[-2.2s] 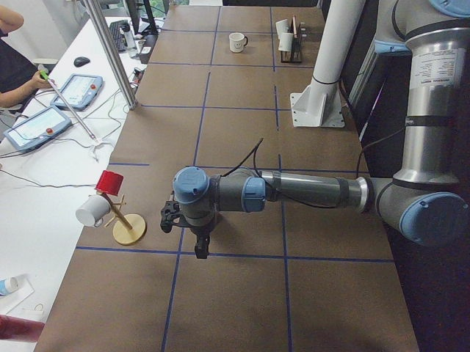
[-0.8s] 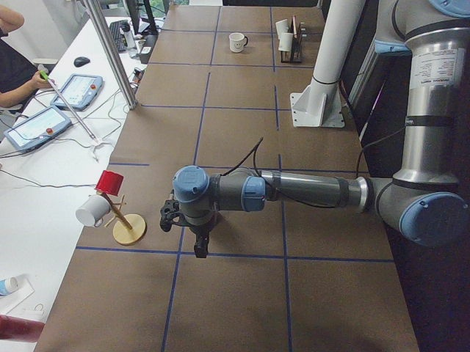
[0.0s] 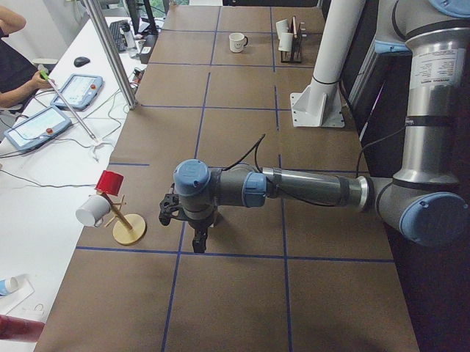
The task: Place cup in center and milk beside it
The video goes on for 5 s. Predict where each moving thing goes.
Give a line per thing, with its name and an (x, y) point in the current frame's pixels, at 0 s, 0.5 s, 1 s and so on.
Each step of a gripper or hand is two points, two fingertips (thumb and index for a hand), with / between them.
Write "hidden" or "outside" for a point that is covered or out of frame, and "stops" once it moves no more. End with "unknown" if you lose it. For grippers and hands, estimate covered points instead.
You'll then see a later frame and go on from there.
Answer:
white mug: (238, 43) (238, 43) (238, 43) (238, 43) (238, 43) (233, 43) (227, 43) (221, 50) (215, 73) (213, 85) (215, 89)
robot's right gripper: (236, 8)/(236, 4) (236, 20)/(237, 15) (239, 32)/(240, 26) (239, 40)/(239, 33) (239, 42)/(239, 37) (238, 40)/(238, 39) (233, 32)/(233, 31) (223, 51)/(223, 51) (218, 74)/(219, 73) (218, 86)/(219, 85) (221, 91)/(222, 90)

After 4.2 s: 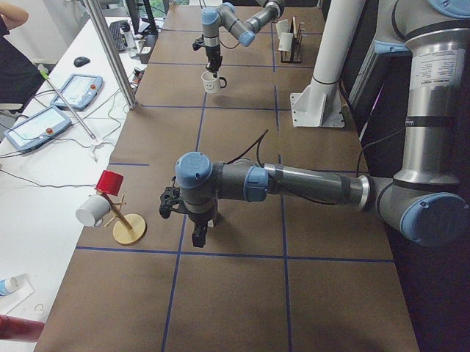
white mug: (212, 82) (214, 87) (215, 91) (217, 96) stops
blue and white milk carton: (205, 208) (205, 208) (205, 208) (205, 208) (205, 208) (205, 208) (205, 208) (205, 208) (205, 208) (204, 203) (201, 191)
robot's left gripper: (202, 243)/(208, 217) (202, 243)/(208, 217) (202, 243)/(207, 217) (201, 240)/(207, 215) (194, 211)/(202, 187) (196, 196)/(202, 174) (200, 199)/(206, 177) (199, 203)/(204, 182) (201, 205)/(206, 184) (202, 206)/(207, 188) (201, 198)/(203, 190)
robot's right gripper: (218, 79)/(218, 78) (220, 89)/(220, 88) (221, 92)/(223, 90) (218, 92)/(225, 84) (211, 75)/(220, 69) (211, 52)/(219, 47) (212, 37)/(218, 31) (212, 26)/(218, 21) (212, 18)/(217, 13) (212, 16)/(218, 11) (218, 8)/(220, 2)

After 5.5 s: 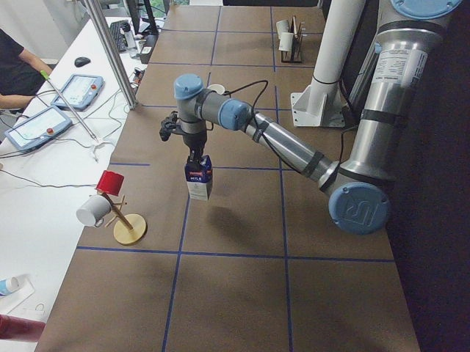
blue and white milk carton: (199, 179) (205, 150) (211, 120) (215, 97) stops
human hand on the left: outside outside outside outside outside (36, 91)/(34, 96) outside outside outside (38, 87)/(36, 94) (35, 73)/(33, 81)
human hand on the right: outside outside outside outside outside (40, 80)/(46, 79) outside outside outside (41, 66)/(48, 70) (40, 50)/(47, 55)
robot's left gripper: (197, 169)/(200, 161) (201, 127)/(202, 120) (216, 98)/(215, 92) (214, 87)/(214, 82) (212, 86)/(211, 81) (215, 88)/(214, 83) (216, 90)/(215, 83) (215, 89)/(213, 78) (212, 89)/(211, 77) (206, 106)/(208, 93) (204, 127)/(208, 112)

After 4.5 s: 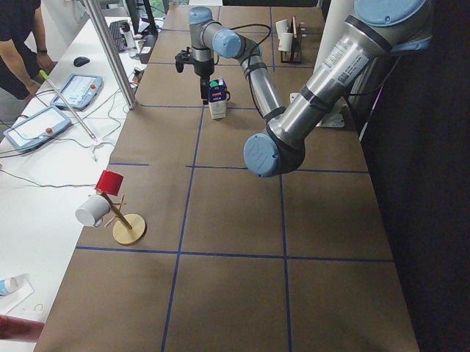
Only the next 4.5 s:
human hand on the left: (38, 87)/(36, 95) (36, 73)/(33, 81) (33, 59)/(31, 68) (29, 50)/(27, 59) (20, 58)/(20, 66) (10, 66)/(12, 72) outside outside outside outside
human hand on the right: (41, 67)/(48, 71) (40, 51)/(47, 56) (40, 35)/(45, 41) (39, 22)/(43, 28) (37, 21)/(42, 26) (35, 19)/(41, 24) outside outside outside outside
robot's left gripper: (206, 105)/(208, 92) (204, 125)/(208, 111) (200, 161)/(207, 144) (205, 209)/(212, 186) (202, 256)/(210, 230) (203, 266)/(209, 239) (203, 264)/(209, 237) (205, 265)/(210, 238) (208, 268)/(213, 241) (208, 268)/(213, 241)

